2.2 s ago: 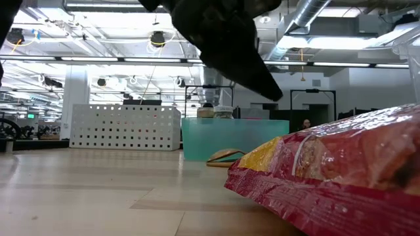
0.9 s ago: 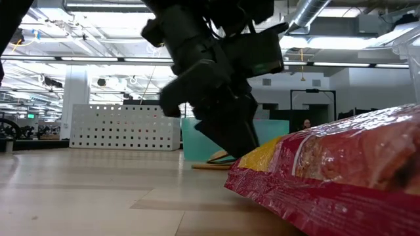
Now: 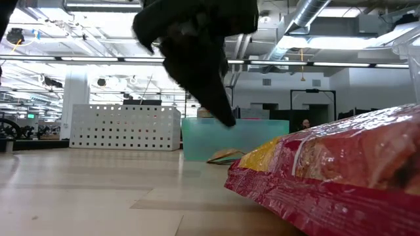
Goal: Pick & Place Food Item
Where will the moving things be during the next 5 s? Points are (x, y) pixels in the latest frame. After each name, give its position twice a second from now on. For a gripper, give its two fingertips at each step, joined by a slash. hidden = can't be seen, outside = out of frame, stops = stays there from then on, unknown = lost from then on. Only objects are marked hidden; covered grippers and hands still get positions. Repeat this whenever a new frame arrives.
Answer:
gold spoon: hidden (240, 165) (237, 165) (234, 166) (231, 166) (230, 166) (258, 98) (250, 65) (241, 32) (243, 20) (234, 16)
robot's left gripper: (228, 124)/(228, 124) (256, 107)/(256, 106) (267, 163)/(264, 164) (270, 138)/(267, 137) (239, 180)/(235, 182) (219, 195)/(219, 195) (230, 104)/(230, 104) (229, 49)/(229, 49) (236, 28)/(236, 28) (237, 24)/(237, 24) (235, 25)/(238, 24)
robot's right gripper: outside outside outside outside outside outside outside outside outside/(276, 13) (260, 0)/(267, 11) (263, 4)/(264, 6)

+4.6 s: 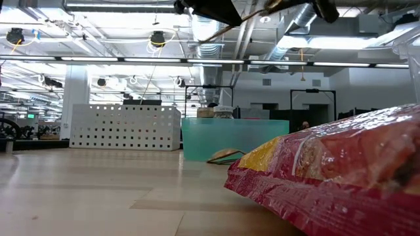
gold spoon: (244, 19) (232, 16) (249, 34) hidden hidden hidden hidden hidden hidden hidden hidden
robot's left gripper: (237, 24)/(237, 24) (233, 23)/(238, 21) outside outside outside outside outside outside outside outside outside
robot's right gripper: (264, 6)/(266, 10) (263, 4)/(264, 6) (270, 21)/(271, 22) outside outside outside outside outside outside outside outside

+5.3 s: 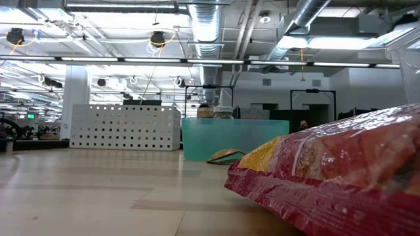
large red snack bag: (338, 172) (338, 172) (338, 172) (335, 174) (343, 163) (345, 71) (273, 32) (216, 40) (180, 68) (144, 96) (141, 110)
robot's left gripper: outside outside (253, 7)/outside (301, 138)/(339, 123) (324, 139)/(326, 138) (332, 32)/(332, 32) outside (181, 7)/(181, 7) (141, 53)/(141, 53) (138, 79)/(138, 79) (137, 95)/(137, 95)

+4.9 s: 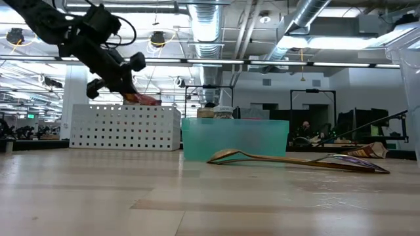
large red snack bag: (142, 108) (139, 118) hidden hidden hidden hidden hidden hidden hidden hidden hidden
small brown snack packet: (366, 151) (366, 151) (366, 151) (366, 151) (366, 151) (366, 151) (366, 151) (366, 151) (364, 151) (361, 151) (350, 133)
robot's left gripper: (137, 92)/(137, 92) (137, 103)/(137, 103) (134, 101)/(141, 97) (135, 86)/(143, 81) (169, 42)/(170, 31) (170, 3)/outside outside outside outside stops
robot's right gripper: outside outside outside outside outside (311, 6)/(321, 21) (325, 61)/(333, 62) (340, 121)/(344, 116) (364, 146)/(368, 140) (361, 152)/(366, 146) (374, 157)/(375, 155)

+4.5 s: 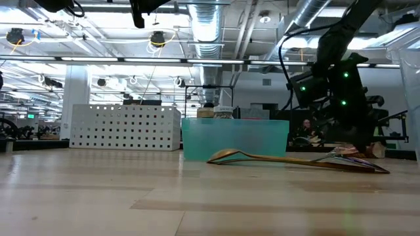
small brown snack packet: (361, 151) (350, 133) (339, 114) (310, 76) (285, 47) (272, 36) (267, 35) (266, 37) (245, 50) (214, 67) (206, 93)
robot's left gripper: outside outside outside (194, 21)/(199, 6) (232, 42)/(241, 26) (242, 31)/(250, 13) (244, 26)/(248, 15) (244, 22)/(244, 21) (236, 29)/(236, 29) (205, 38)/(205, 38) (195, 74)/(195, 74)
robot's right gripper: (361, 152)/(366, 146) (374, 157)/(375, 155) (352, 130)/(353, 129) (317, 69)/(317, 69) (289, 49)/(289, 49) (280, 39)/(280, 39) (272, 35)/(272, 35) (265, 28)/(268, 30) (290, 26)/(297, 33) (302, 10)/(308, 19) (300, 9)/(307, 18)

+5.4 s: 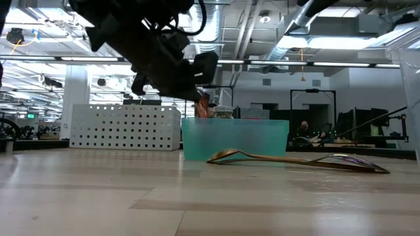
robot's left gripper: (197, 97)/(197, 97) (199, 106)/(199, 106) (196, 108)/(204, 107) (198, 84)/(210, 80) (234, 4)/outside (263, 83)/(265, 80) (307, 139)/(315, 145) (309, 145)/(316, 151) (301, 161)/(305, 165) (303, 144)/(308, 154) (335, 156)/(342, 168)
robot's right gripper: (298, 7)/(306, 17) (298, 7)/(305, 16) (297, 6)/(304, 16) (297, 6)/(304, 16) (298, 3)/(305, 13) outside/(306, 9) outside/(307, 10) (302, 2)/(309, 12) (302, 2)/(309, 12) outside/(307, 10) outside/(308, 9)

